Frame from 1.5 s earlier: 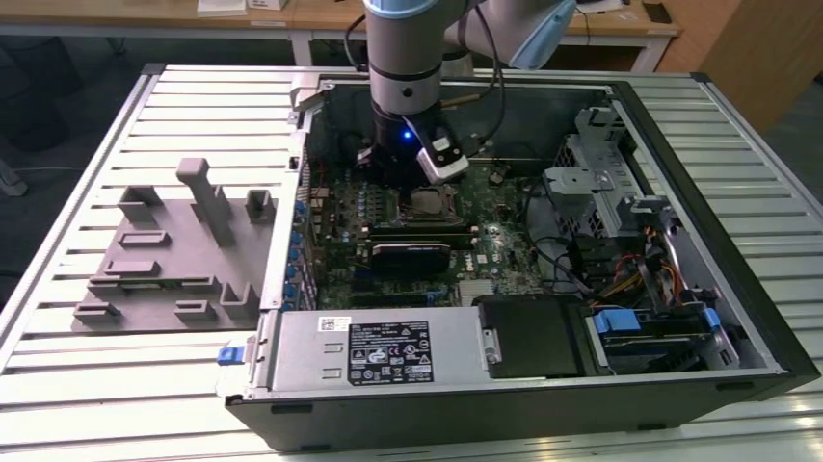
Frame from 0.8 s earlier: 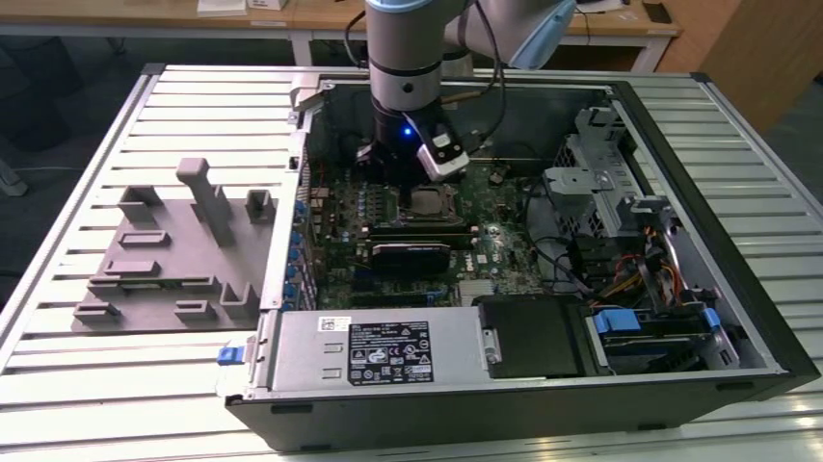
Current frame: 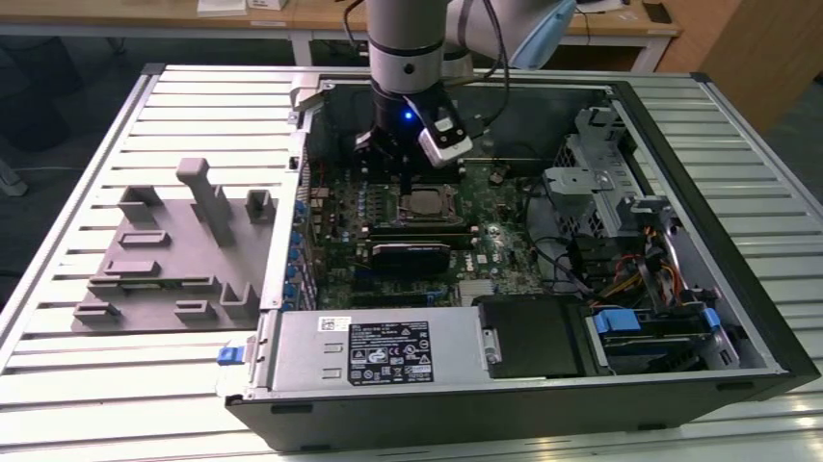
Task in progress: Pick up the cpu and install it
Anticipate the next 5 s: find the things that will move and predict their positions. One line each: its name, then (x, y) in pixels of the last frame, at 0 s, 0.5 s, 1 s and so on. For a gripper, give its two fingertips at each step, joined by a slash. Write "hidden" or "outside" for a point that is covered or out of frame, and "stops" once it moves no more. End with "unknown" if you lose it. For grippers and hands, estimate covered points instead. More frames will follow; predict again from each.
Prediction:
gripper: (406, 190)/(406, 190) (406, 190)/(406, 190) (413, 190)/(413, 190) (424, 190)/(424, 190) (427, 190)/(426, 190) (427, 190)/(426, 190) (427, 190)/(426, 190) (426, 190)/(426, 190) (423, 190)/(423, 190) (419, 190)/(418, 190) (415, 190)/(414, 190)

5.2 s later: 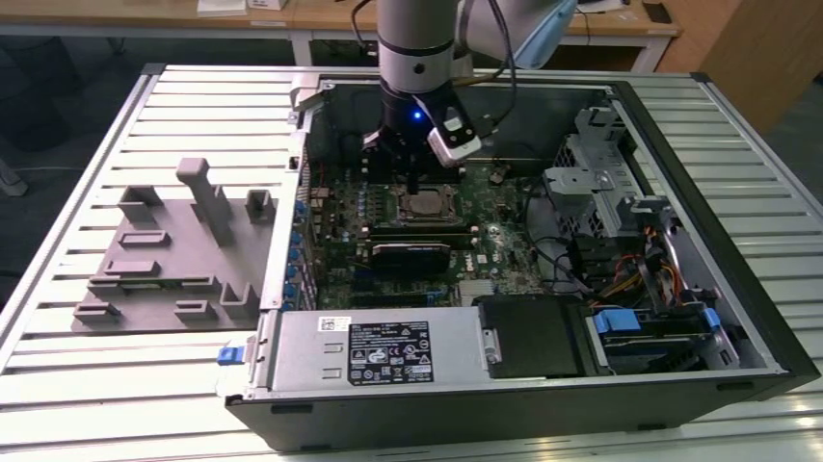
gripper: (412, 190)/(411, 190) (404, 190)/(404, 190) (396, 190)/(396, 190) (390, 190)/(389, 190) (389, 189)/(389, 189) (390, 187)/(389, 187) (390, 185)/(390, 185) stops

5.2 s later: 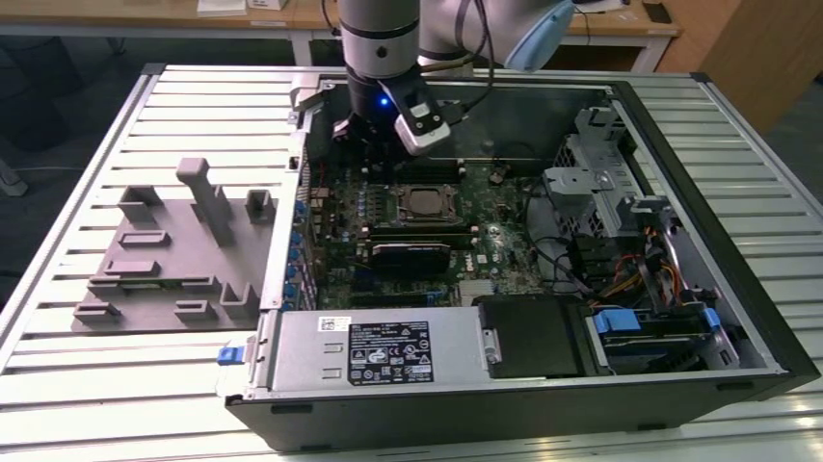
gripper: (389, 180)/(389, 180) (389, 178)/(388, 178) (389, 176)/(388, 176) (389, 175)/(388, 175) (387, 174)/(386, 174) (383, 172)/(382, 172) (380, 169)/(380, 169) (377, 166)/(377, 167) (376, 162)/(376, 162) stops

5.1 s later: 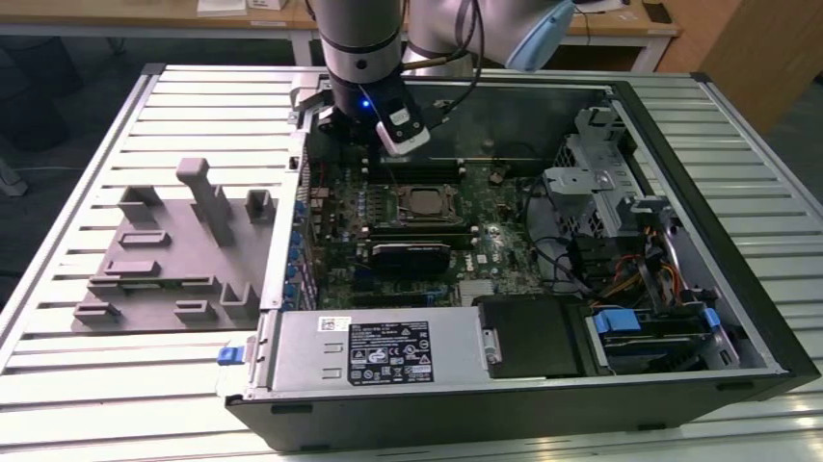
metal CPU socket lever: (391, 173) (391, 173) (392, 173) (397, 171) (403, 171) (415, 175) stops
gripper: (375, 156)/(375, 156) (378, 156)/(378, 156) (383, 156)/(383, 156) (391, 156)/(390, 156) (398, 156)/(397, 156) (411, 155)/(410, 155) (418, 155)/(418, 155) stops

